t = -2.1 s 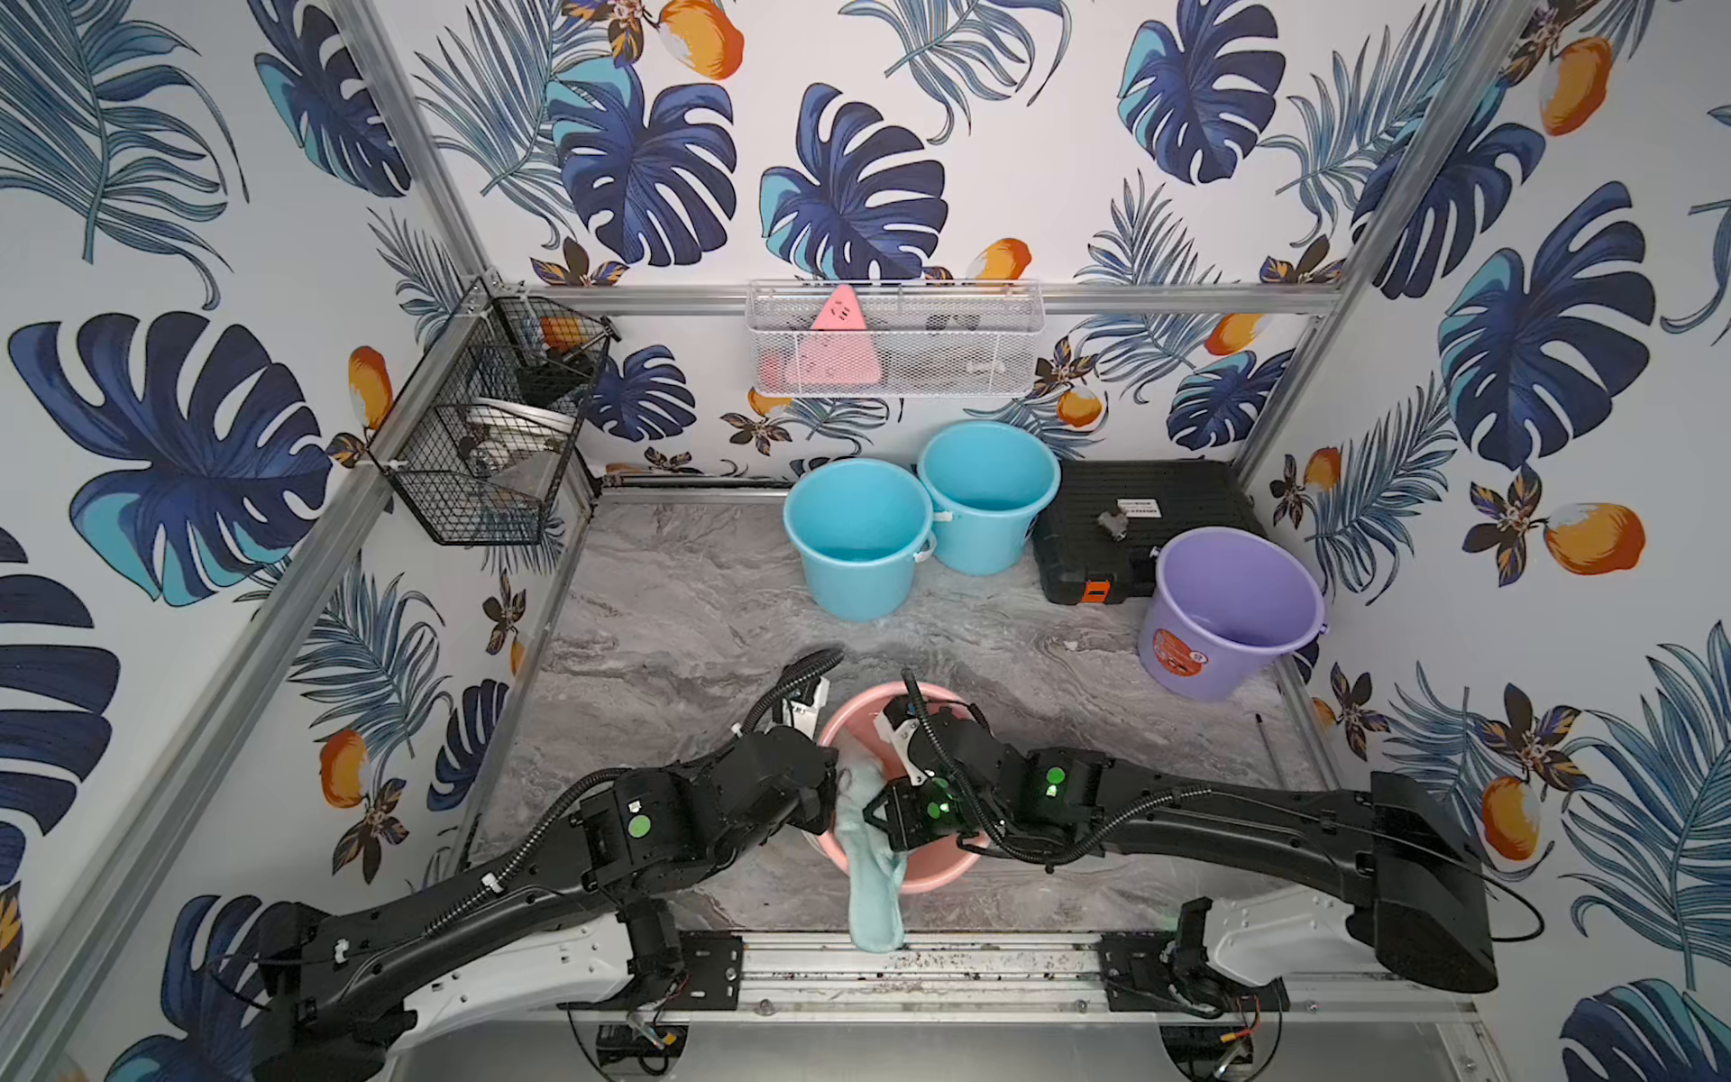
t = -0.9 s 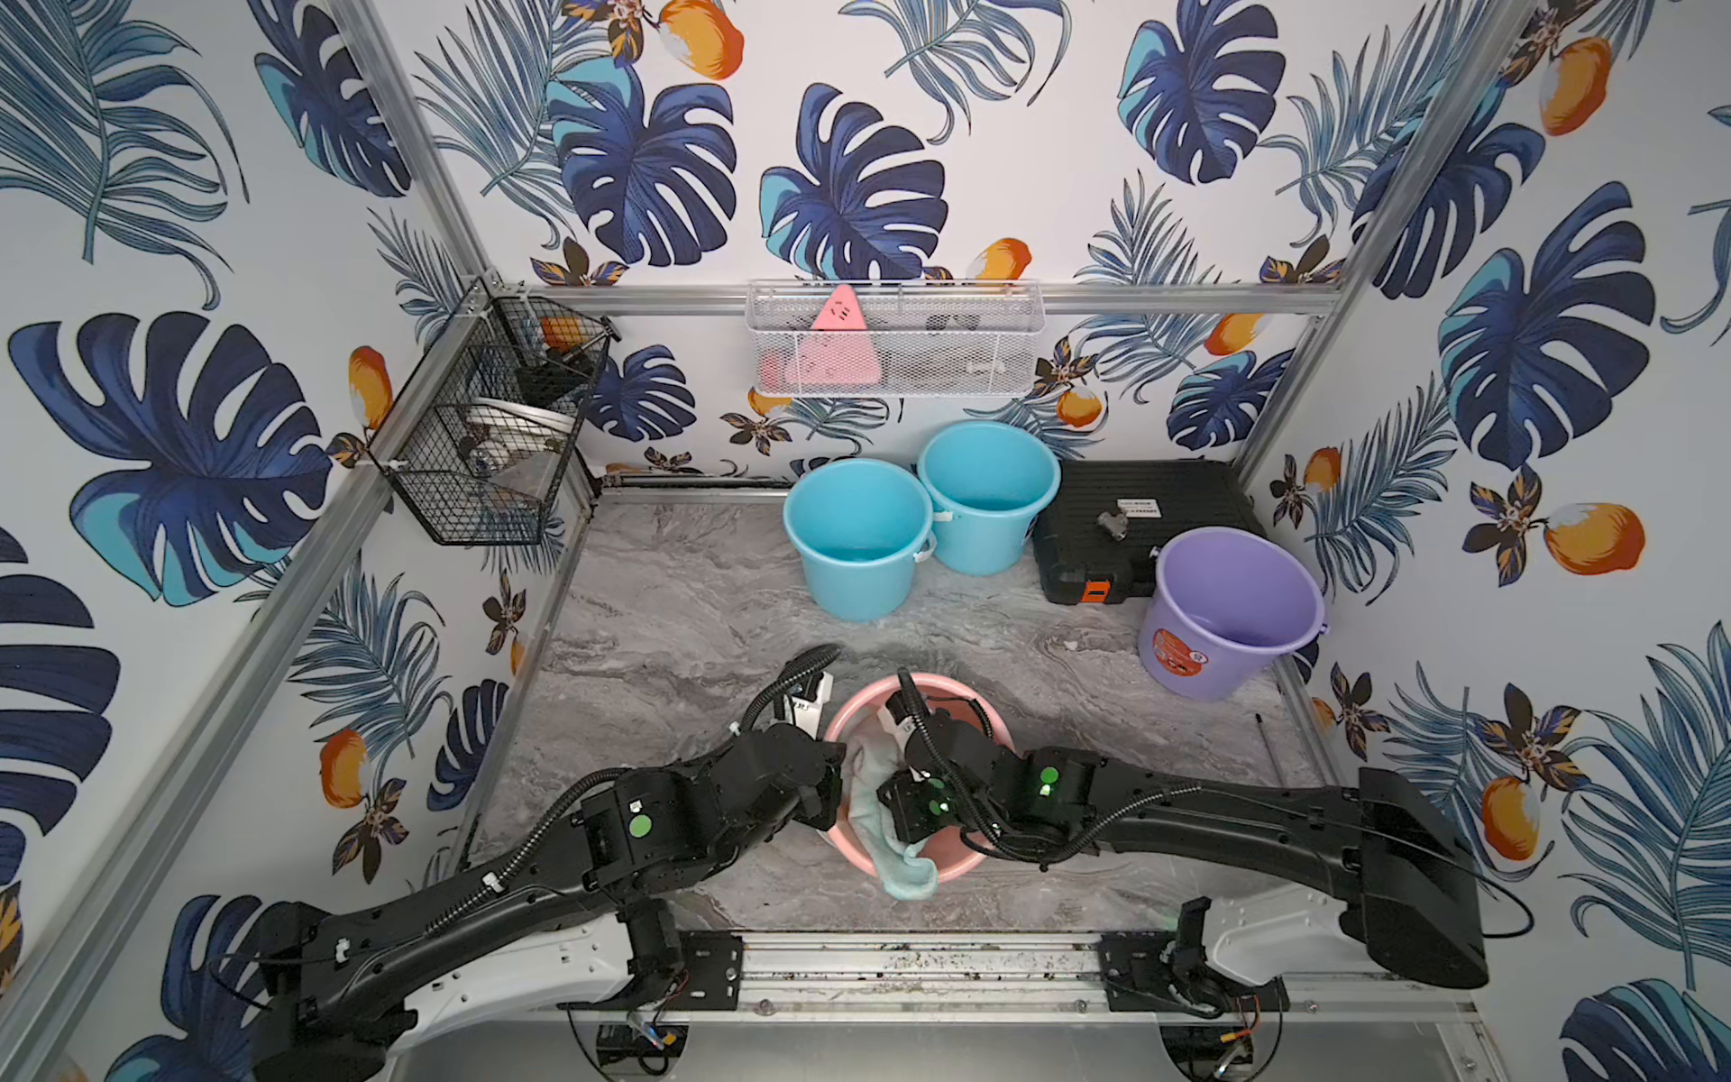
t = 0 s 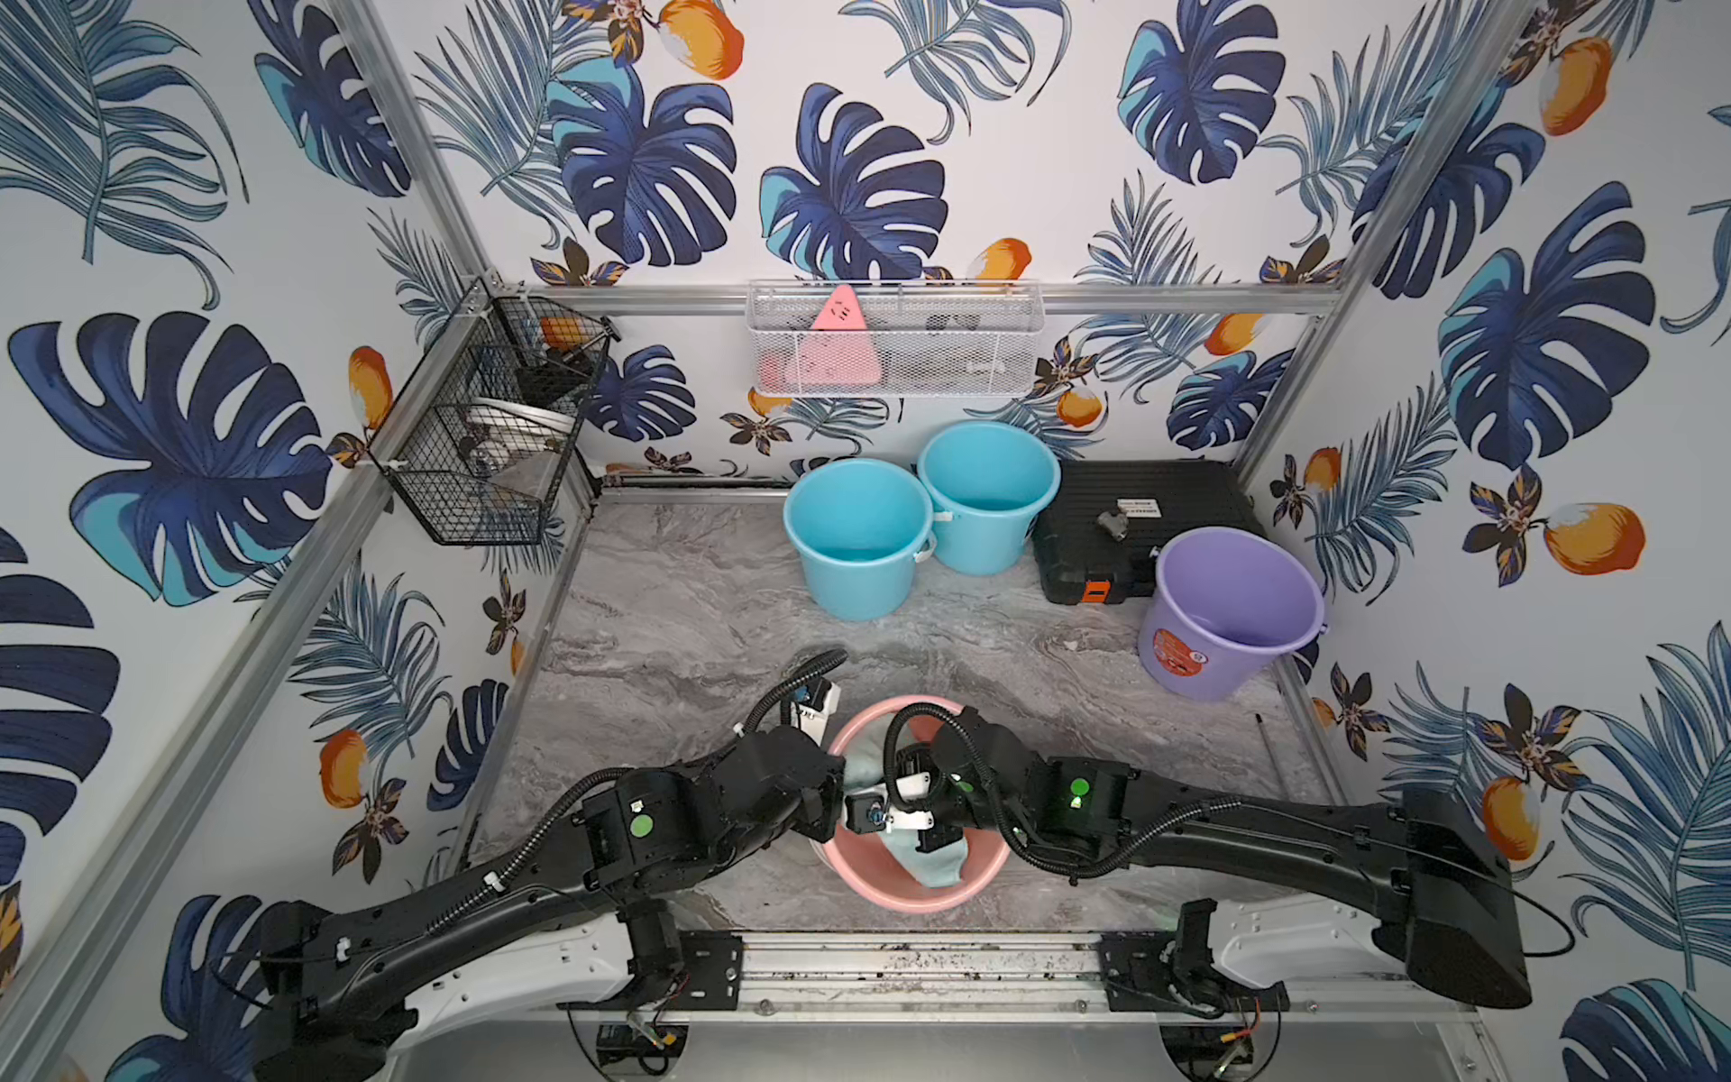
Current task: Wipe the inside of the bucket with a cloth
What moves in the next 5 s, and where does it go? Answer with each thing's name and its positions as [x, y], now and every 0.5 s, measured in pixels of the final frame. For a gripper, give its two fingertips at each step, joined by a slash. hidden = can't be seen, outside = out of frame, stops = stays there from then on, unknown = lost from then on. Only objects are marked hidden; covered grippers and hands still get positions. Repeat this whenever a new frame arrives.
pale mint cloth: [906, 825] [888, 799] [882, 772] [893, 754] [909, 761] [899, 775] [896, 776] [899, 759] [908, 781] [925, 861] [906, 866]
robot's right gripper: [868, 790]/[868, 785] [857, 777]/[857, 773] [860, 776]/[860, 771] [907, 767]/[907, 762] [905, 737]/[904, 733] [879, 753]/[878, 750] [869, 751]/[869, 747] [865, 755]/[864, 751] [945, 738]/[943, 734] [962, 863]/[959, 858] [851, 833]/[849, 828]

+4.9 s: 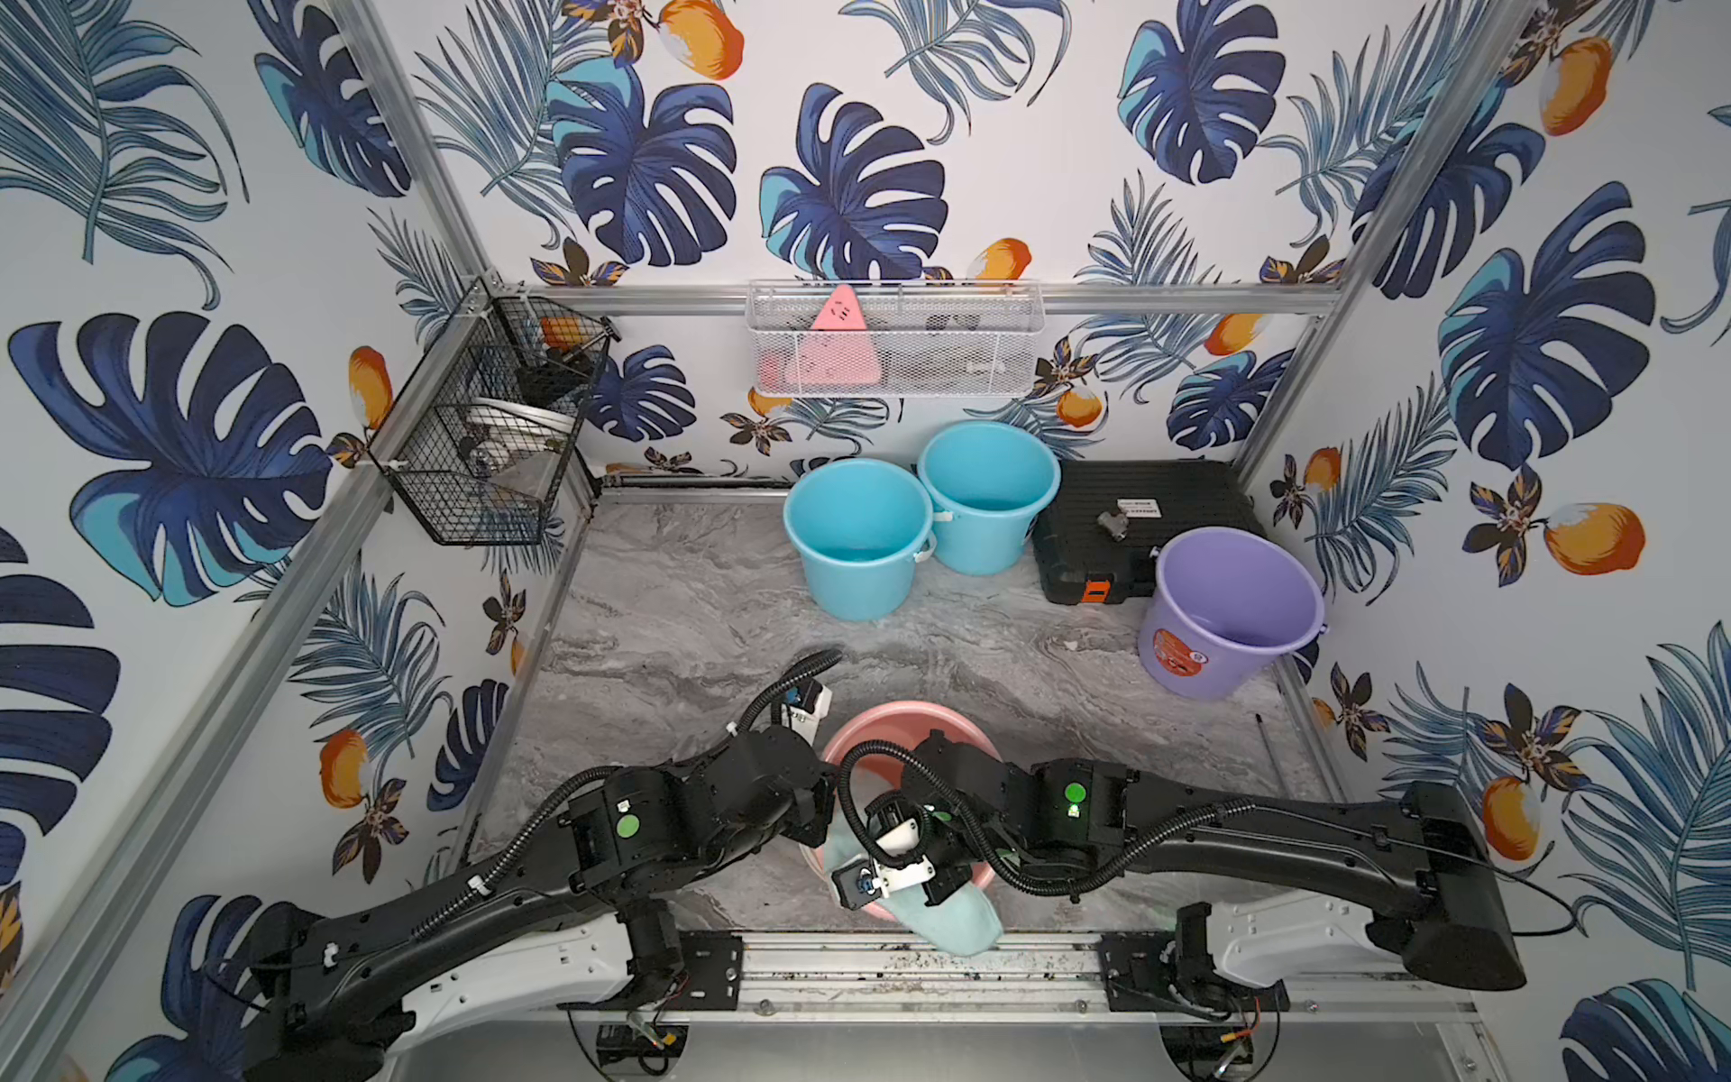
pink bucket: [906, 809] [906, 809] [908, 810] [909, 811] [911, 811] [911, 807] [908, 796] [914, 793] [915, 806] [914, 801] [873, 762]
pale mint cloth: [914, 887] [874, 779] [946, 809] [985, 863] [952, 895] [904, 824] [892, 742] [941, 753] [1003, 875] [935, 893] [920, 794]
robot's left gripper: [829, 770]/[840, 774] [830, 769]/[842, 773] [830, 769]/[842, 773] [830, 769]/[842, 773] [833, 768]/[844, 773] [834, 768]/[845, 773] [827, 762]/[838, 767] [835, 759]/[847, 763] [837, 765]/[848, 769] [840, 766]/[852, 770] [789, 752]/[801, 750]
robot's right gripper: [864, 856]/[862, 851] [860, 770]/[858, 766] [939, 738]/[937, 735] [999, 841]/[997, 836] [899, 875]/[897, 869] [856, 789]/[855, 785] [873, 724]/[872, 720] [948, 712]/[948, 708] [997, 824]/[996, 819] [899, 848]/[898, 843] [911, 722]/[914, 717]

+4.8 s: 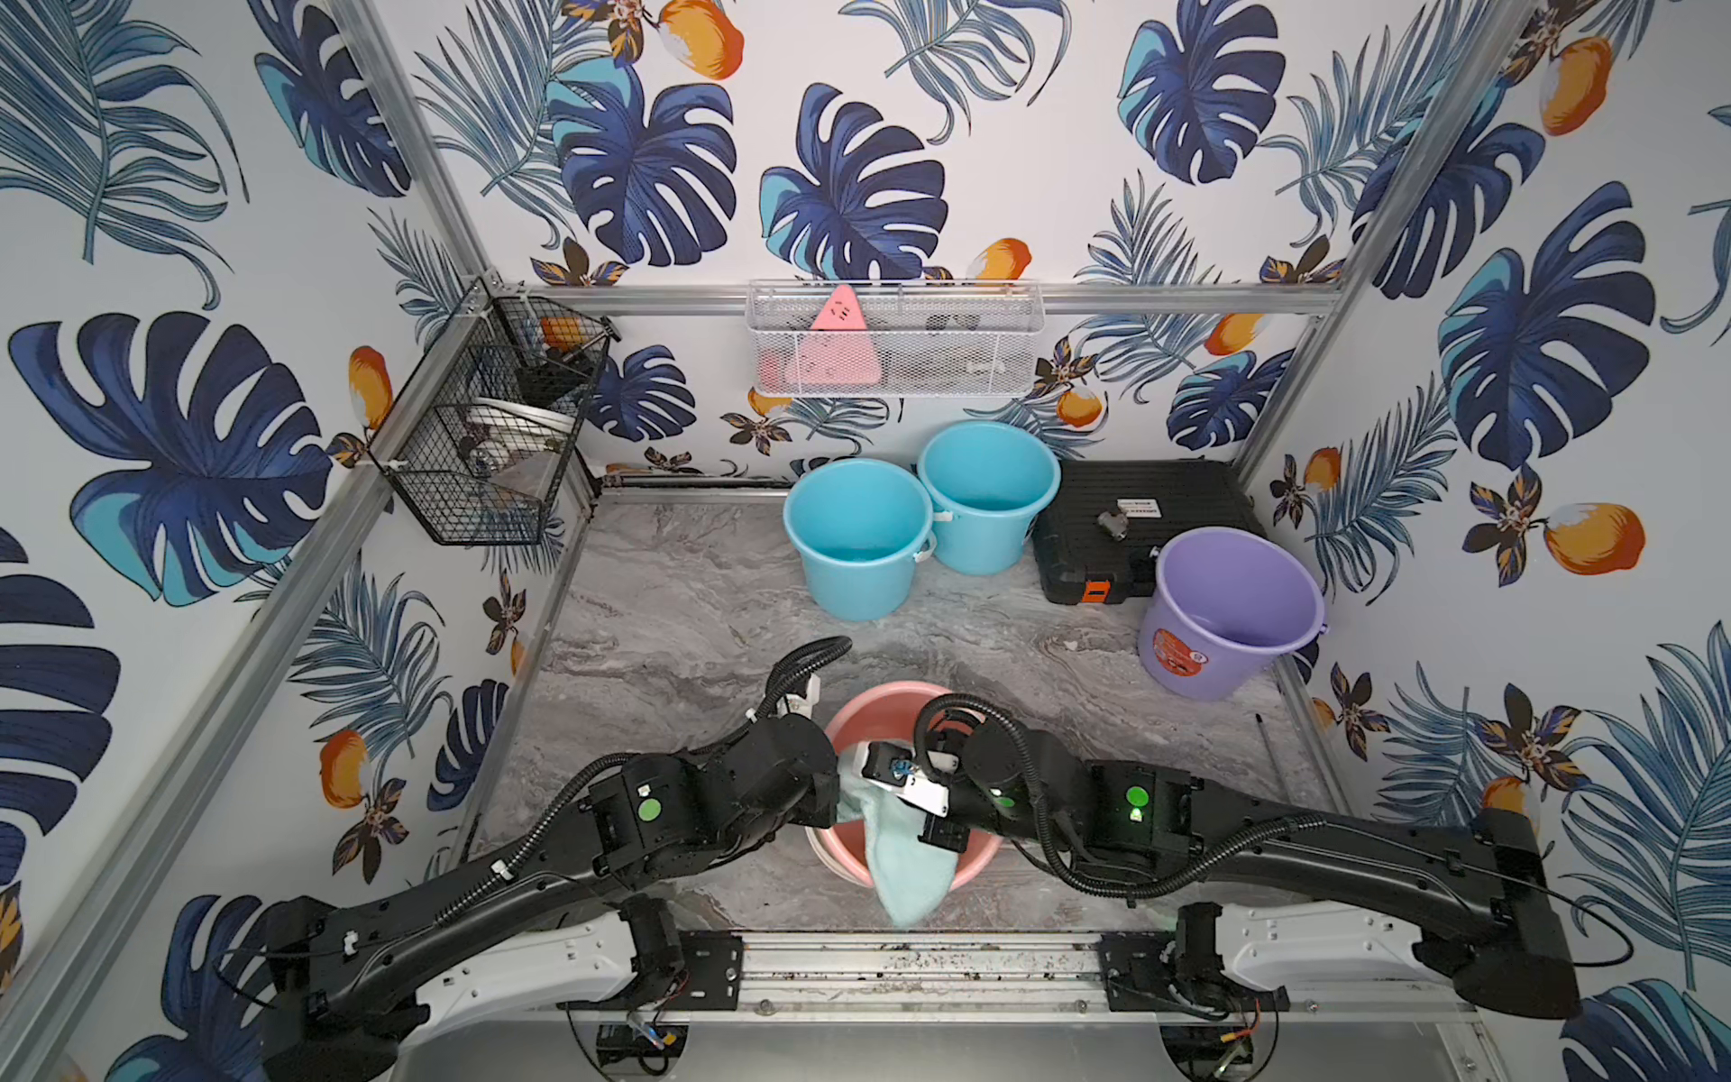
pink bucket: [906, 787] [823, 724] [742, 665] [683, 605] [666, 572] stops
pale mint cloth: [901, 836] [950, 732] [973, 713] [973, 717] [970, 720] [969, 722] [975, 718] [987, 717] [994, 717] [991, 715] [1003, 704]
robot's left gripper: [826, 761]/[837, 763] [737, 735]/[748, 728] [683, 706]/[689, 696] [630, 640]/[633, 629] [625, 607]/[627, 596] [621, 600]/[627, 571] [641, 602]/[650, 561] [760, 573]/[782, 534] [790, 561]/[817, 526] [801, 563]/[818, 544] [797, 552]/[799, 550]
robot's right gripper: [876, 773]/[878, 768] [960, 695]/[963, 690] [985, 697]/[989, 692] [987, 700]/[990, 695] [972, 707]/[975, 702] [974, 708]/[977, 703] [984, 703]/[987, 698] [997, 699]/[1000, 695] [1003, 701]/[1006, 697] [996, 702]/[999, 697] [1005, 689]/[1009, 685]

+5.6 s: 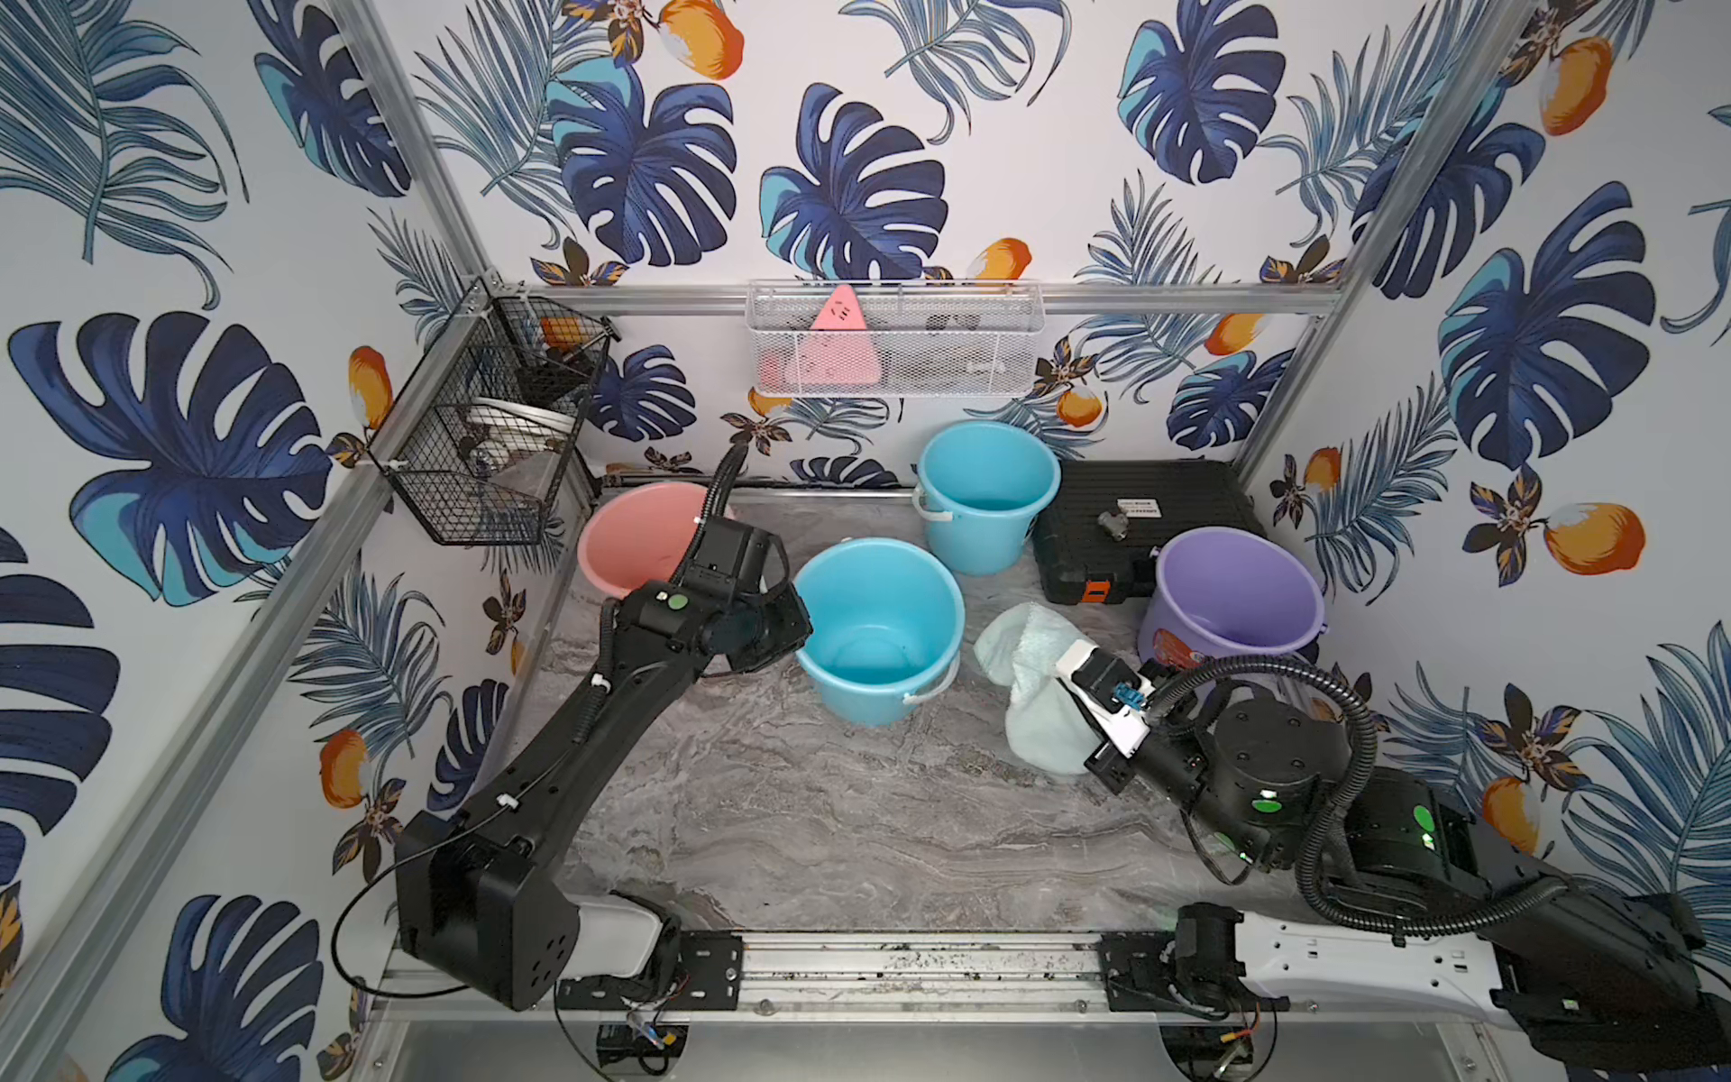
light blue bucket: [876, 630] [884, 686] [893, 741] [893, 747] [895, 750] [905, 776] [911, 786] [909, 788] [905, 787] [914, 797] [917, 799]
pale mint cloth: [1036, 684] [1012, 695] [987, 706] [964, 709] [935, 724] [907, 759] [897, 772] [896, 775] [907, 790] [912, 824] [896, 835]
robot's left gripper: [801, 633]/[807, 630] [813, 712]/[820, 711] [807, 724]/[821, 725] [817, 727]/[824, 727] [819, 720]/[826, 721] [829, 738]/[837, 740] [835, 741]/[843, 744] [835, 753]/[843, 756] [829, 746]/[837, 749] [833, 756]/[841, 759] [844, 755]/[852, 757]
robot's right gripper: [1052, 665]/[1055, 661] [1032, 667]/[1036, 662] [996, 683]/[1000, 678] [981, 682]/[985, 678] [939, 709]/[941, 704] [903, 773]/[903, 768] [891, 757]/[890, 752] [873, 772]/[873, 768] [903, 745]/[903, 741] [916, 821]/[915, 816] [875, 828]/[875, 824]

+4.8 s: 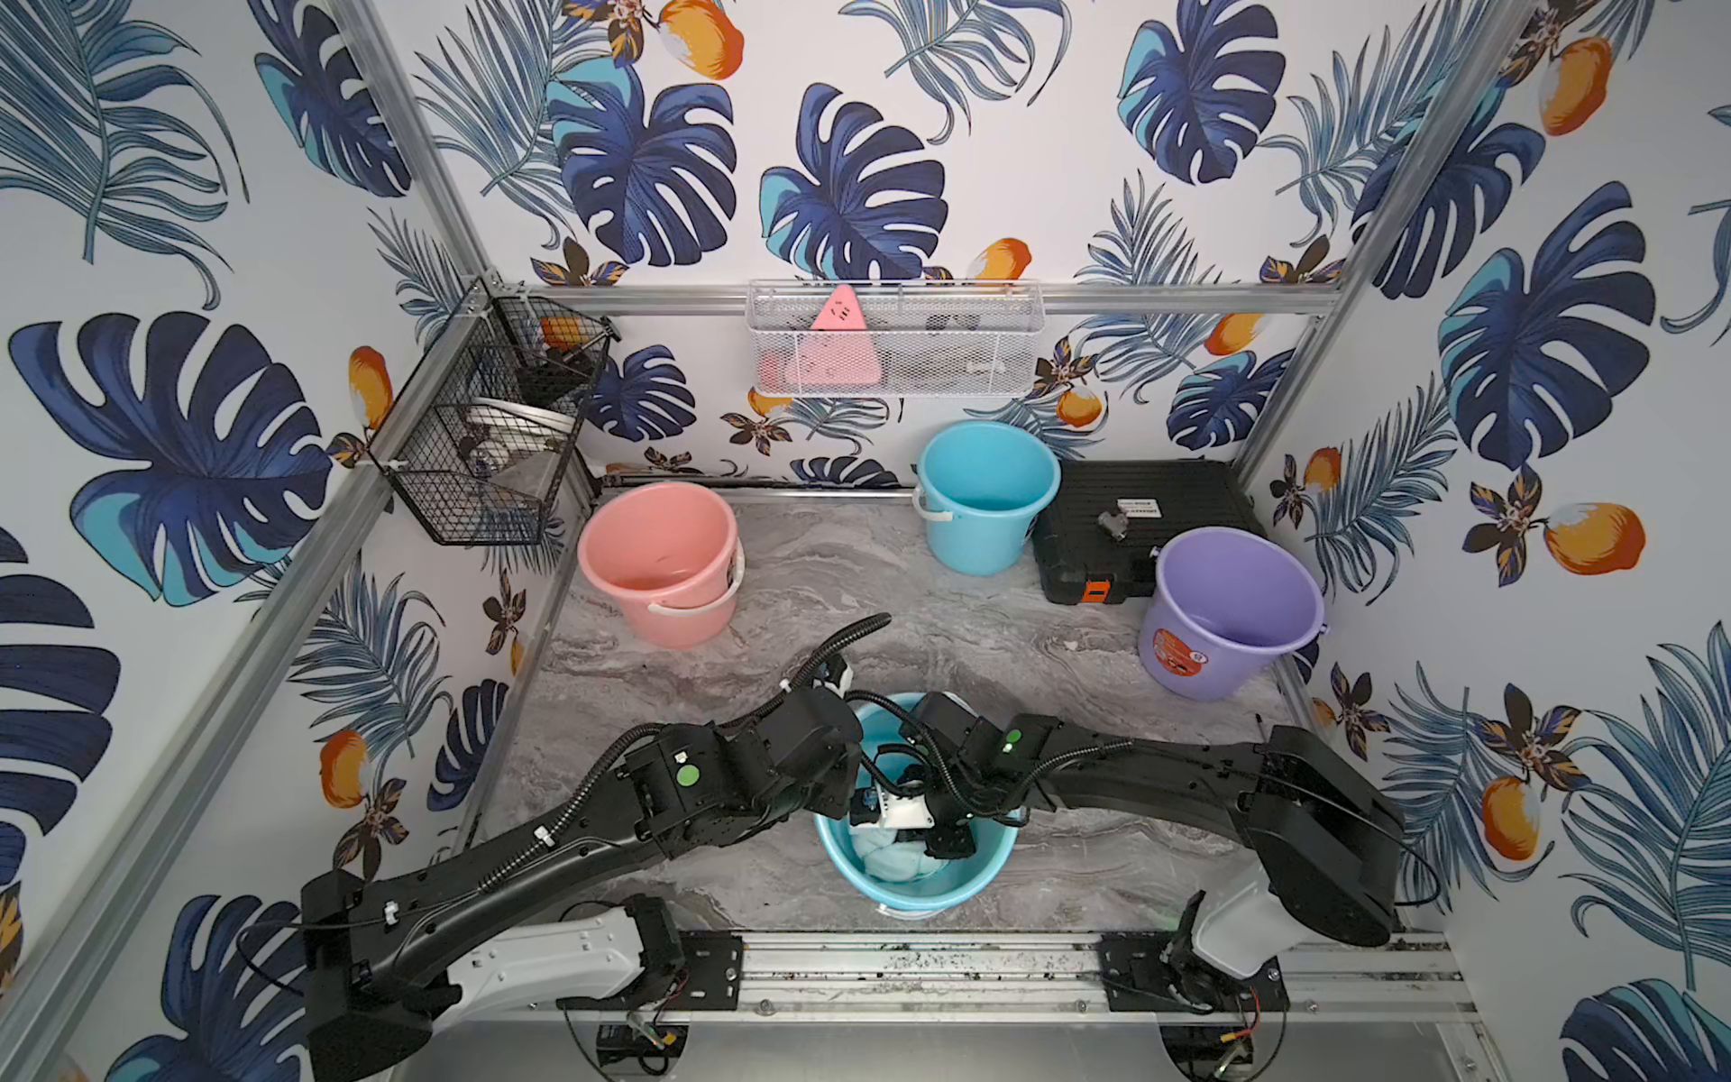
light blue bucket: [917, 801] [917, 795] [912, 791] [927, 802] [941, 810] [937, 811] [933, 809] [939, 803] [951, 822] stops
pale mint cloth: [903, 844] [884, 822] [899, 793] [932, 818] [940, 847] [921, 839] [938, 820] [963, 822] [952, 859] [922, 863] [934, 804]
robot's left gripper: [839, 755]/[846, 758] [846, 740]/[854, 743] [845, 737]/[853, 740] [846, 748]/[853, 751] [863, 758]/[870, 760] [863, 758]/[870, 760] [856, 751]/[864, 753] [857, 753]/[865, 756] [875, 770]/[883, 773] stops
robot's right gripper: [894, 846]/[893, 841] [864, 781]/[864, 777] [876, 737]/[876, 733] [936, 774]/[936, 770] [935, 845]/[934, 841] [892, 804]/[892, 800] [906, 749]/[906, 745] [958, 787]/[957, 782] [961, 873]/[960, 868] [910, 846]/[909, 842] [912, 774]/[912, 769]

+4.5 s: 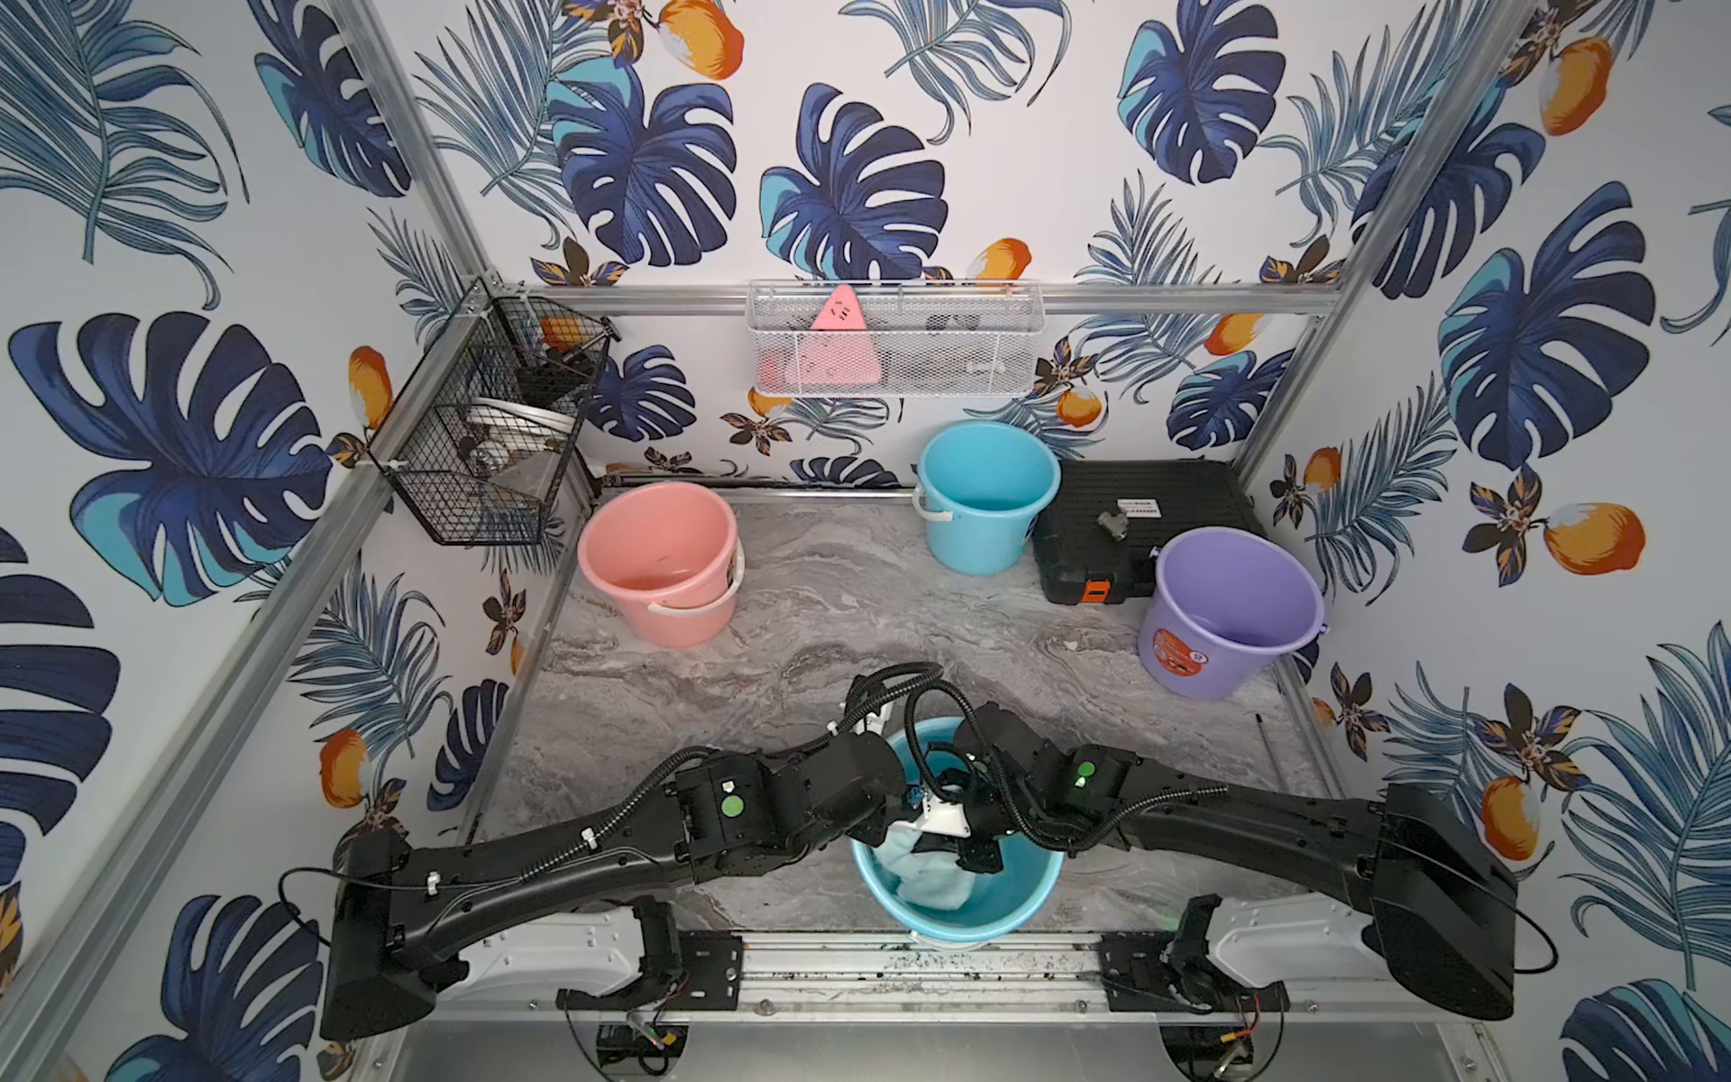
pale mint cloth: [922, 863] [934, 804] [966, 823] [963, 865] [949, 821] [934, 778] [930, 790] [934, 789] [945, 778] [966, 777] [965, 808]
robot's right gripper: [910, 846]/[909, 842] [912, 774]/[912, 769] [967, 784]/[966, 780] [968, 863]/[966, 858] [944, 821]/[943, 816] [938, 755]/[938, 750] [915, 771]/[914, 767] [906, 789]/[906, 784] [926, 769]/[926, 765] [960, 748]/[960, 743] [954, 780]/[953, 775]

